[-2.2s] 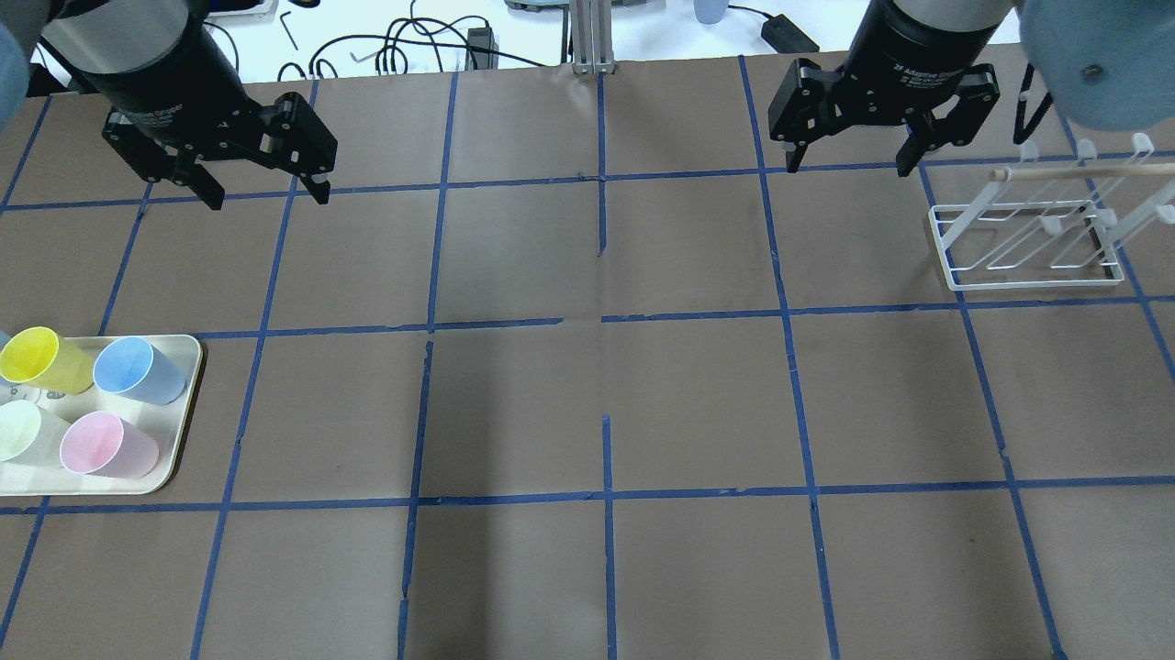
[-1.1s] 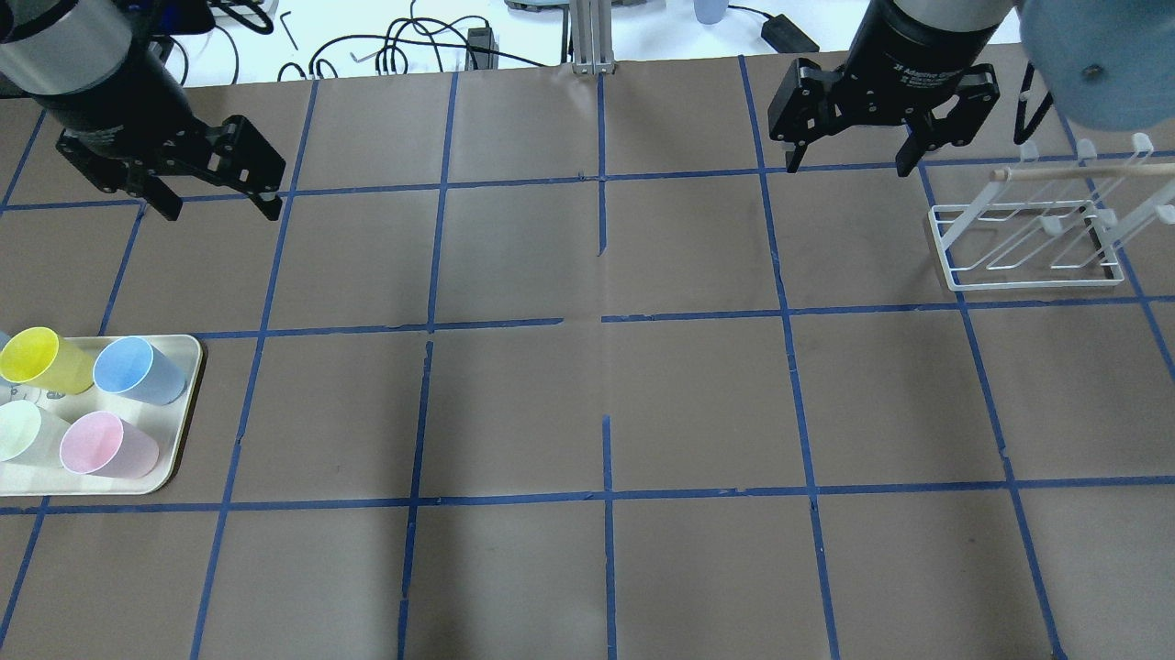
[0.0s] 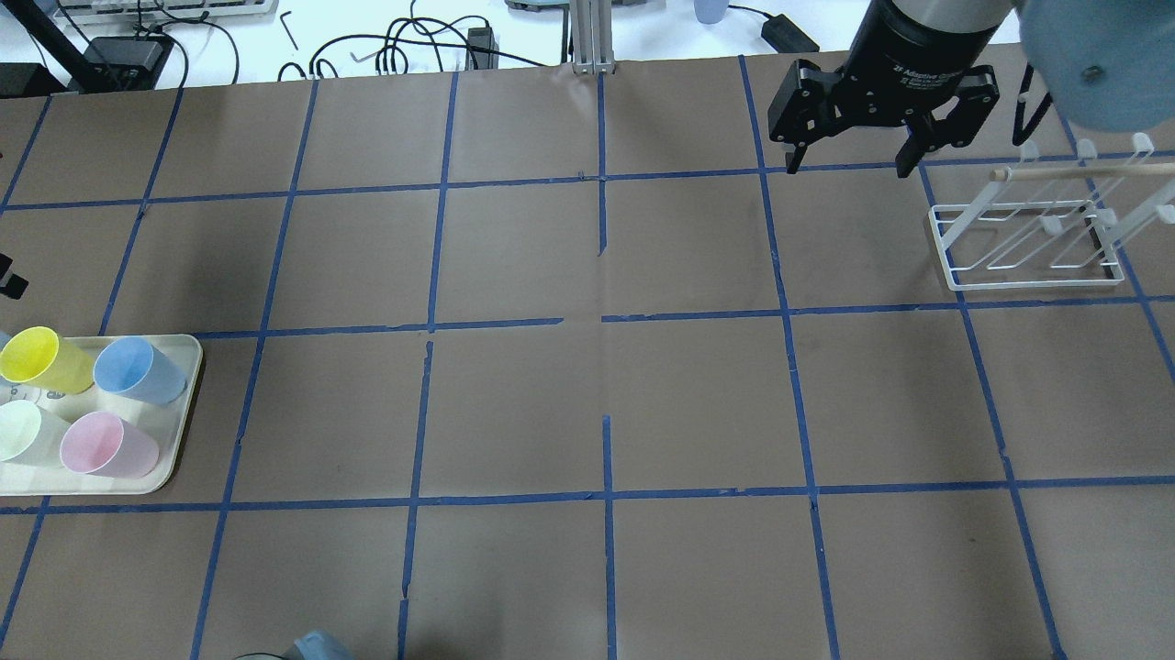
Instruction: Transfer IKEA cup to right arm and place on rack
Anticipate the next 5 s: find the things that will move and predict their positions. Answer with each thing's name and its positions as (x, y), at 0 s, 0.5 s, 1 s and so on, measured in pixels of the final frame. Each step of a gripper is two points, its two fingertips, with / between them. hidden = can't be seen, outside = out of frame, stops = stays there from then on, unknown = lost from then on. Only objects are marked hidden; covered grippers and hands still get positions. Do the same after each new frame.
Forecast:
robot's left gripper: outside/(14, 287) outside outside outside outside outside outside outside outside outside outside

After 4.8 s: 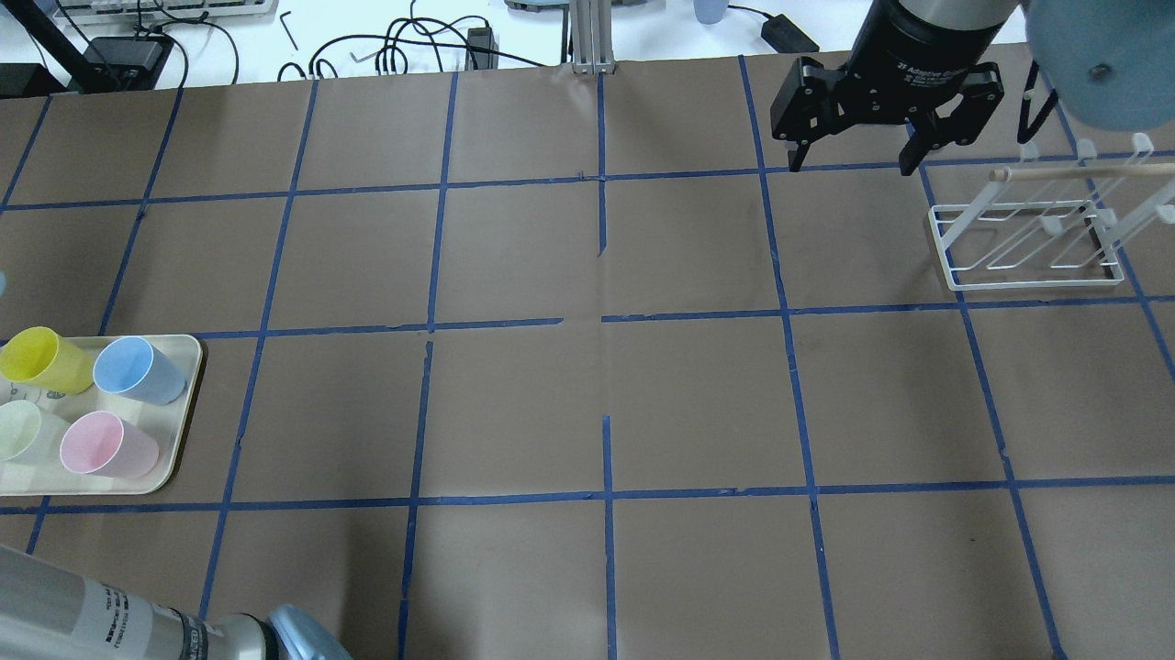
light blue cup: hidden (84, 216) (262, 203) (418, 165) (523, 124) (625, 83) (677, 88) (708, 91) (720, 88) stops
robot's left gripper: outside (39, 219)/(40, 219) (233, 210)/(234, 209) (397, 182)/(397, 180) (520, 151)/(520, 149) (615, 111)/(615, 108) (654, 117)/(654, 115) (688, 122)/(688, 120) (697, 120)/(697, 118) stops
robot's right gripper: (797, 162)/(899, 167) (809, 156)/(912, 161) (848, 138)/(951, 146) (900, 129)/(996, 159) (922, 123)/(990, 194) (890, 78)/(930, 187) (856, 16)/(875, 148) outside/(801, 128) (776, 3)/(788, 140) (750, 15)/(767, 151) (745, 19)/(761, 147)

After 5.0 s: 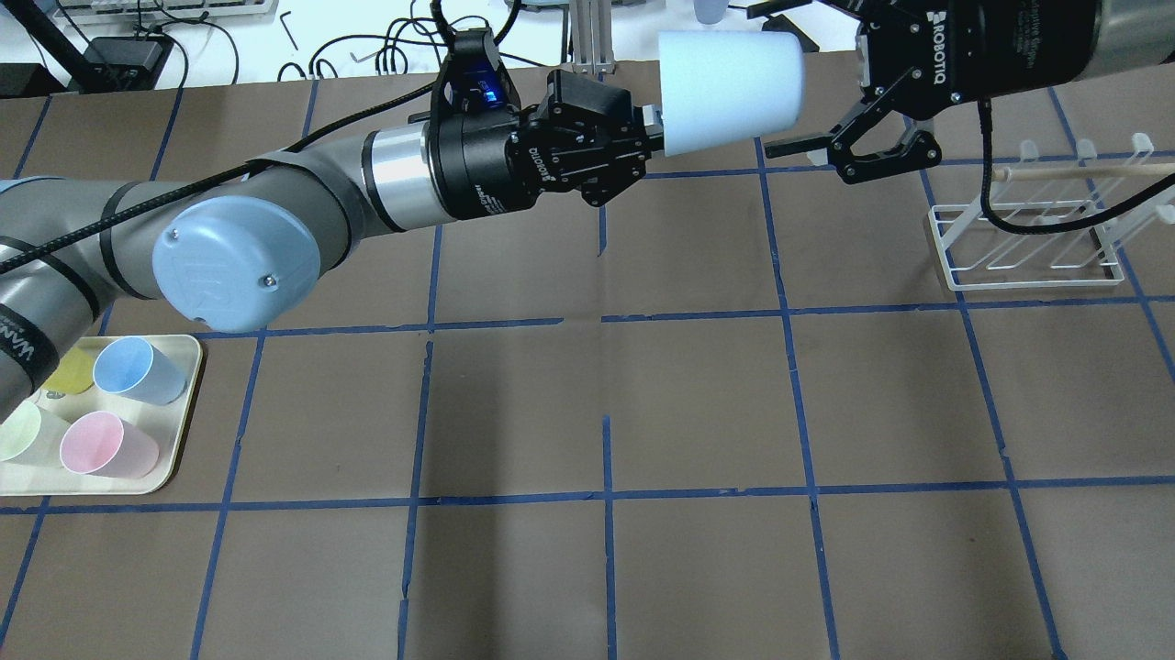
light blue cup: (729, 88) (730, 84) (741, 81) (758, 79) (823, 107) (909, 149) (989, 181) (1046, 179) (1076, 185) (1070, 197) (1059, 208)
robot's left gripper: (705, 122)/(705, 120) (706, 118)/(706, 114) (691, 137)/(683, 69) (632, 144)/(621, 55) (547, 197)/(561, 122) (425, 249)/(481, 211) (292, 216)/(373, 201) (285, 192)/(377, 187) (281, 193)/(376, 189) (254, 187)/(351, 185) (236, 199)/(331, 194)
robot's right gripper: (745, 18)/(762, 147) (739, 32)/(752, 129) (742, 28)/(755, 126) (762, 15)/(775, 112) (801, 79)/(832, 152) (885, 141)/(938, 178) (974, 149)/(1038, 163) (1025, 145)/(1091, 146) (1062, 160)/(1127, 157) (1051, 177)/(1112, 174) (1040, 189)/(1099, 187)

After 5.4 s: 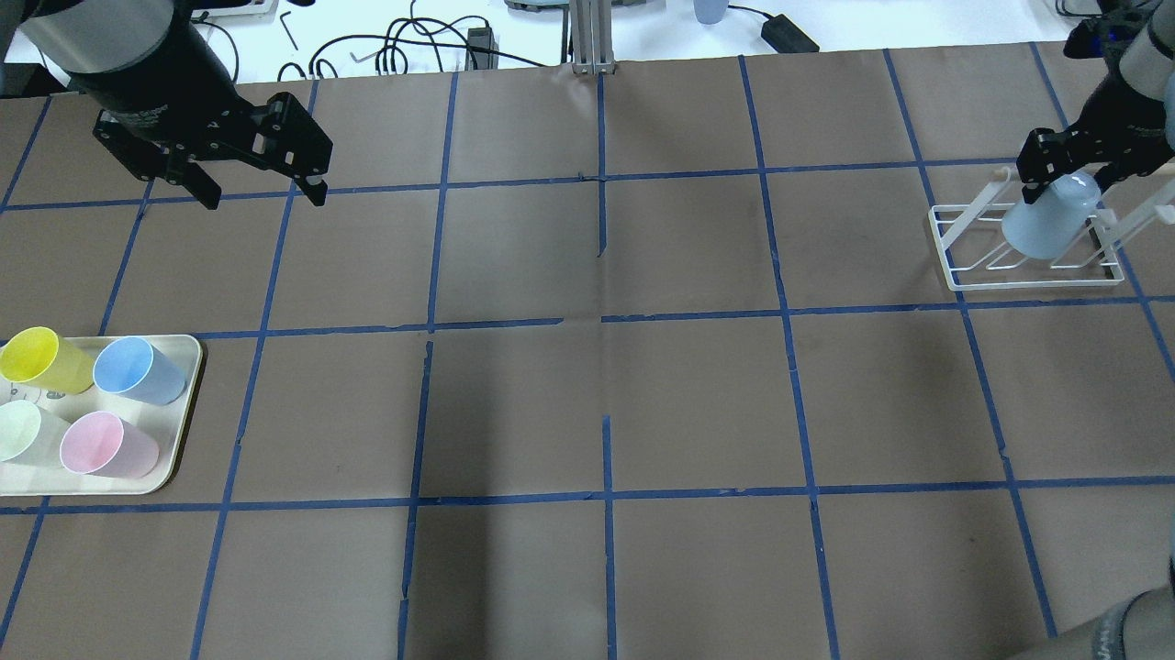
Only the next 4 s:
light blue cup: (1050, 216) (1033, 234) (1031, 241) stops
robot's right gripper: (1034, 192)/(1091, 190) (1025, 187)/(1106, 183) (1045, 174)/(1133, 169) (1087, 165)/outside (1069, 155)/outside (901, 155)/(1006, 150) (806, 161)/(907, 156) (798, 158)/(898, 155) (797, 156)/(897, 153)

